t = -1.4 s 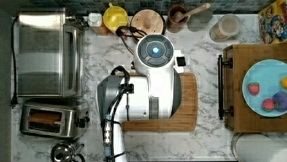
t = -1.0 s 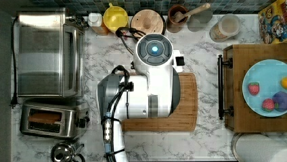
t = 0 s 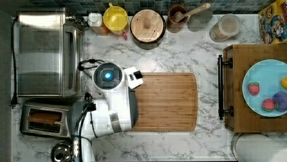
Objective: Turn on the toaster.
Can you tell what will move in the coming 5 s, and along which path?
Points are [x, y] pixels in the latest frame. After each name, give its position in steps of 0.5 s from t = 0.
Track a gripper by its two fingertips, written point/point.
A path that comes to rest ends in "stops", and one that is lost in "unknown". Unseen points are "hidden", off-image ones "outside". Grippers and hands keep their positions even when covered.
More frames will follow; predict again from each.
gripper: [123, 94]/[119, 92] [109, 111]/[105, 110] [99, 116]/[95, 115] [93, 120]/[88, 119] [91, 121]/[87, 121] [81, 131]/[76, 131] [78, 134]/[75, 133] [82, 127]/[78, 126] [87, 125]/[83, 124] [88, 123]/[85, 122] [88, 120]/[85, 119]

